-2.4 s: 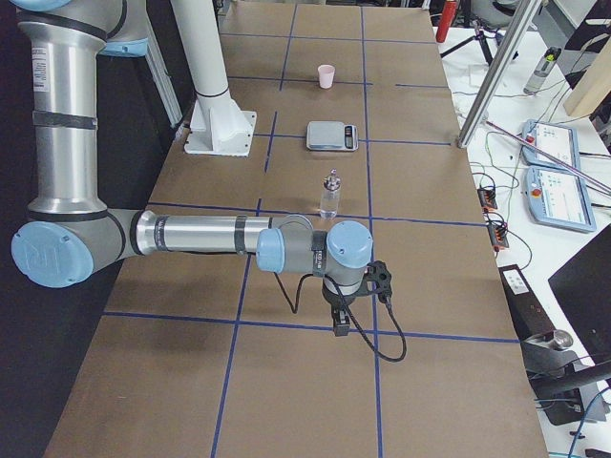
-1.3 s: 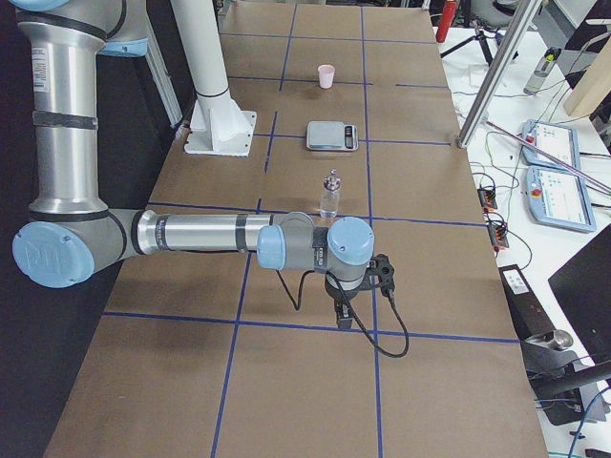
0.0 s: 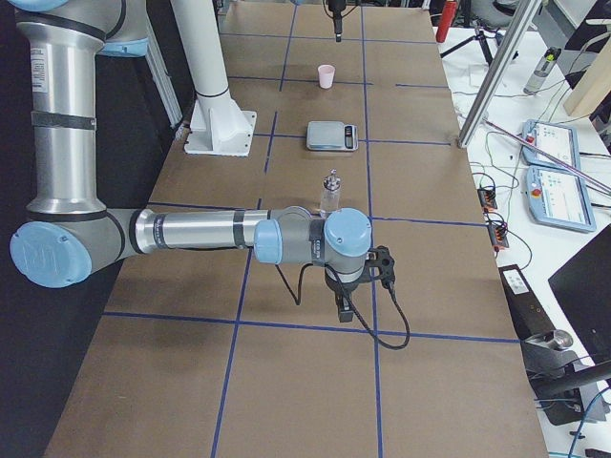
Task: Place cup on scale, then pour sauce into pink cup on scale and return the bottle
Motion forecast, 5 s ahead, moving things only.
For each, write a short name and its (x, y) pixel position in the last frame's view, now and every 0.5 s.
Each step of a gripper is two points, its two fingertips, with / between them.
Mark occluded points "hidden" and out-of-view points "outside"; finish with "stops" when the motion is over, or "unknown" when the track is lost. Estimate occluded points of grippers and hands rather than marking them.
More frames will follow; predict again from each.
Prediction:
pink cup: (327, 76) (327, 76) (327, 76) (327, 76) (325, 76) (324, 74) (329, 65) (330, 87) (331, 106) (331, 115) (331, 121)
robot's left gripper: (336, 37)/(338, 45) (331, 51)/(334, 61) (327, 58)/(330, 67) (323, 62)/(325, 72) (322, 67)/(323, 73) (321, 66)/(321, 66) (327, 57)/(327, 57) (328, 74)/(329, 75) (327, 102)/(327, 103) (326, 111)/(327, 112) (327, 114)/(328, 115)

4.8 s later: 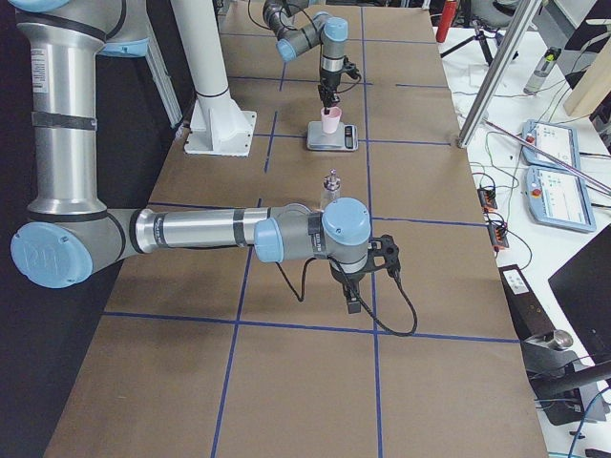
robot's left gripper: (327, 113)/(327, 114) (327, 115)/(328, 116) (326, 113)/(330, 117) (322, 99)/(330, 110) (322, 68)/(329, 78) (330, 39)/(333, 49) (334, 20)/(336, 30) (338, 10)/(338, 20) (342, 1)/(339, 14) outside/(341, 4) outside/(340, 3)
robot's right gripper: (346, 272)/(352, 305) (347, 272)/(353, 305) (347, 271)/(354, 305) (348, 269)/(355, 303) (348, 252)/(354, 285) (340, 194)/(342, 224) (323, 153)/(321, 178) (310, 143)/(306, 166) (303, 159)/(300, 180) (308, 178)/(306, 199) (312, 187)/(312, 207)

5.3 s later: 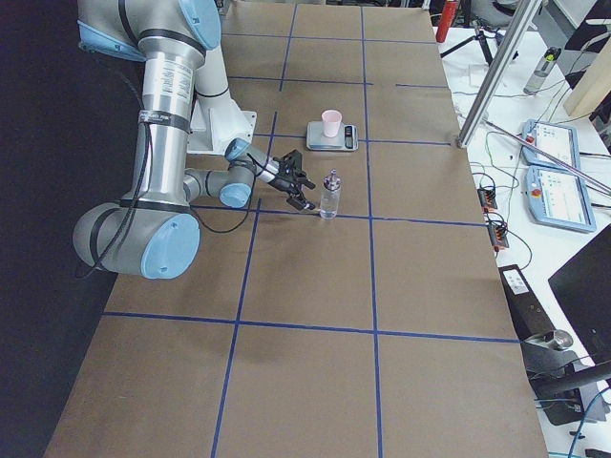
clear glass sauce bottle: (330, 197) (330, 197) (330, 197) (330, 197) (330, 197) (332, 195) (335, 191) (345, 174) (355, 155) (365, 135) (358, 133)
robot's left gripper: outside/(341, 4) outside/(341, 3) outside/(341, 2) outside/(342, 1) outside/(343, 0) outside outside outside outside outside outside
robot's right gripper: (314, 189)/(314, 208) (316, 193)/(316, 211) (320, 193)/(321, 210) (326, 193)/(327, 210) (331, 191)/(333, 208) (335, 191)/(336, 208) (340, 190)/(341, 202) (355, 167)/(358, 179) (369, 139)/(375, 148) (372, 133)/(380, 136) (362, 133)/(370, 131)

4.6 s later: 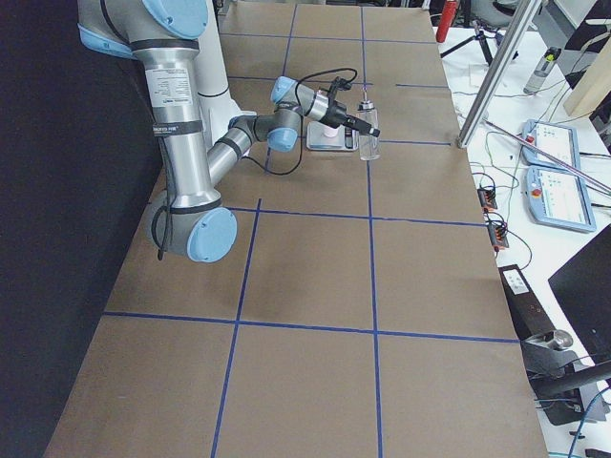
clear glass sauce bottle: (368, 131) (355, 134) (344, 135) (340, 133) (342, 130) (345, 127) (347, 124) stops
robot's right gripper: (371, 133)/(379, 135) (359, 135)/(365, 131) (347, 142)/(351, 136) (345, 136)/(349, 128) (347, 135)/(350, 123) (350, 131)/(353, 116) (352, 131)/(355, 115) (354, 130)/(356, 113) (354, 125)/(356, 108) (355, 124)/(357, 107) (354, 127)/(357, 112)

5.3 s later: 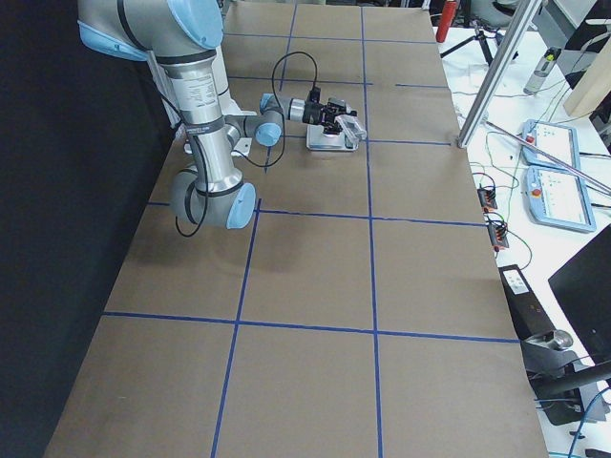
clear glass sauce bottle: (348, 126) (345, 123) (342, 119) (340, 120) (342, 139) (341, 156) (340, 173) (339, 186) (338, 192) (339, 196) (338, 198)
robot's right gripper: (354, 129)/(357, 115) (352, 125)/(356, 116) (347, 120)/(351, 119) (345, 120)/(348, 128) (347, 142)/(348, 152) (349, 162)/(348, 174) (347, 175)/(346, 188) (344, 185)/(343, 198) (345, 191)/(344, 205) stops

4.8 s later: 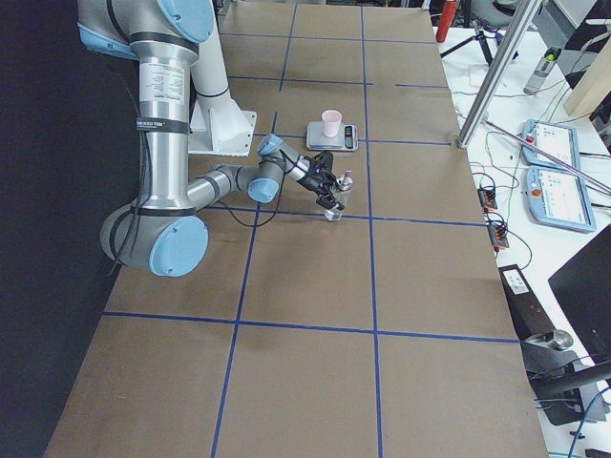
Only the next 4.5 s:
robot's right gripper: (344, 196)/(343, 209) (344, 196)/(343, 210) (343, 192)/(341, 211) (339, 194)/(337, 212) (329, 187)/(327, 205) (310, 174)/(307, 191) (295, 142)/(290, 159) (315, 116)/(314, 134) (345, 146)/(353, 167) (357, 220)/(372, 249)

